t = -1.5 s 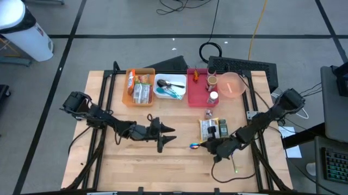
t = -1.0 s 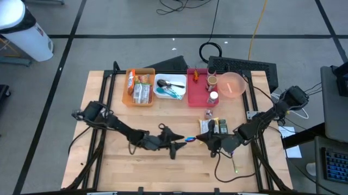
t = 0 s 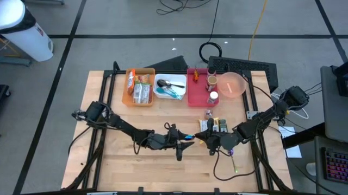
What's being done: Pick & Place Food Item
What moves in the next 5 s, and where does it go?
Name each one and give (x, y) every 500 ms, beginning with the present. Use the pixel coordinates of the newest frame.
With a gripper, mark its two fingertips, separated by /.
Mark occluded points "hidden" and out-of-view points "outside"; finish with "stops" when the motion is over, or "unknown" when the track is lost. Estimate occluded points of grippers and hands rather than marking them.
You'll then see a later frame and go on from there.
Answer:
large iridescent spoon: (197, 135) (194, 136) (190, 138) (186, 141) (187, 144) (190, 144) (192, 143) (193, 142) (193, 140) (192, 138) (191, 135)
robot's left gripper: (193, 137)/(194, 143) (194, 139)/(195, 140) (190, 138)/(190, 138) (181, 147)/(181, 147) (180, 150)/(180, 151) (182, 150)/(182, 150) (184, 147)/(184, 148) (186, 146)/(186, 146) (186, 146)/(186, 146) (188, 136)/(188, 143) (189, 134)/(188, 145)
robot's right gripper: (195, 135)/(195, 135) (196, 136)/(196, 135) (198, 135)/(199, 131) (206, 143)/(205, 132) (209, 142)/(207, 132) (208, 139)/(206, 130) (209, 140)/(206, 132) (208, 139)/(206, 133) (207, 136)/(207, 135) stops

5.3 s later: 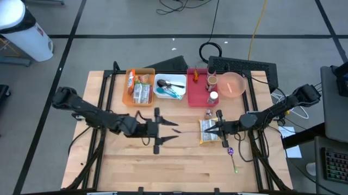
large iridescent spoon: (189, 132) (185, 120) (177, 102) (171, 92) (171, 89) stops
robot's left gripper: (180, 127)/(180, 137) (165, 121)/(167, 131) (166, 126)/(168, 135) (170, 134)/(173, 142) (167, 139)/(170, 147) (166, 138)/(169, 146) (166, 138)/(169, 146) (166, 138)/(169, 145) (168, 137)/(171, 144) (173, 142)/(175, 150) (178, 136)/(180, 144)
robot's right gripper: (204, 131)/(204, 131) (200, 123)/(200, 123) (193, 105)/(193, 105) (181, 96)/(181, 96) (177, 92)/(177, 92) (177, 91)/(177, 91) (177, 92)/(177, 90) (179, 100)/(180, 95) (185, 125)/(184, 119) (201, 147)/(199, 141) (204, 147)/(201, 141)

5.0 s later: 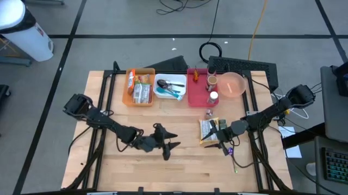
yellow snack packet: (209, 131) (209, 131) (209, 131) (209, 131) (209, 129) (210, 129) (207, 134) (200, 135) (194, 138) (191, 140) (191, 139)
robot's left gripper: (178, 136)/(180, 144) (180, 128)/(183, 135) (181, 122)/(184, 129) (181, 119)/(185, 125) (181, 118)/(185, 124) (181, 115)/(185, 121) (188, 129)/(188, 137) (194, 136)/(193, 145) (196, 139)/(196, 148) (196, 138)/(196, 147) (195, 134)/(195, 142)
robot's right gripper: (204, 147)/(201, 141) (204, 147)/(201, 141) (210, 145)/(208, 139) (213, 146)/(211, 141) (212, 142)/(211, 137) (214, 137)/(214, 137) (209, 143)/(209, 143) (201, 146)/(201, 146) (200, 144)/(200, 144) (199, 140)/(199, 140) (198, 140)/(198, 140)

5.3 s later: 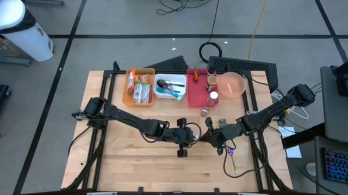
yellow snack packet: (191, 139) (192, 139) (186, 132) (166, 113) (147, 96) (139, 93) (134, 89) stops
robot's left gripper: (195, 137)/(195, 140) (195, 139)/(195, 140) (190, 135)/(190, 136) (164, 110)/(164, 110) (139, 93)/(139, 93) (130, 93)/(130, 93) (125, 85)/(125, 85) (126, 81)/(126, 81) (124, 87)/(124, 87) (125, 90)/(126, 90) (123, 90)/(127, 92)
robot's right gripper: (198, 140)/(198, 140) (198, 140)/(198, 140) (200, 142)/(198, 135) (208, 139)/(205, 131) stops

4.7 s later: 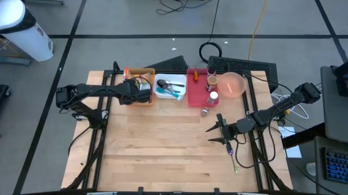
robot's left gripper: (125, 90)/(127, 90) (122, 90)/(128, 92) (126, 87)/(136, 90) (158, 83)/(164, 89) (187, 102)/(190, 111) (192, 108)/(194, 118) (192, 101)/(195, 111) (192, 102)/(194, 113) stops
robot's right gripper: (208, 140)/(206, 132) (208, 140)/(205, 132) (208, 140)/(205, 132) (208, 140)/(205, 132) (207, 140)/(205, 132) (206, 140)/(203, 132) (202, 144)/(200, 136) (205, 141)/(204, 133) (209, 135)/(208, 127) (215, 135)/(211, 126) (208, 128)/(208, 114)

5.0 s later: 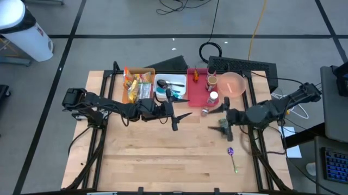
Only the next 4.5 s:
robot's right gripper: (208, 128)/(208, 114) (214, 133)/(217, 123) (208, 146)/(210, 139) (205, 149)/(205, 142) (202, 143)/(202, 136) (204, 131)/(208, 123) (208, 132)/(212, 123) (213, 127)/(220, 121) (222, 127)/(230, 122) (222, 130)/(230, 125)

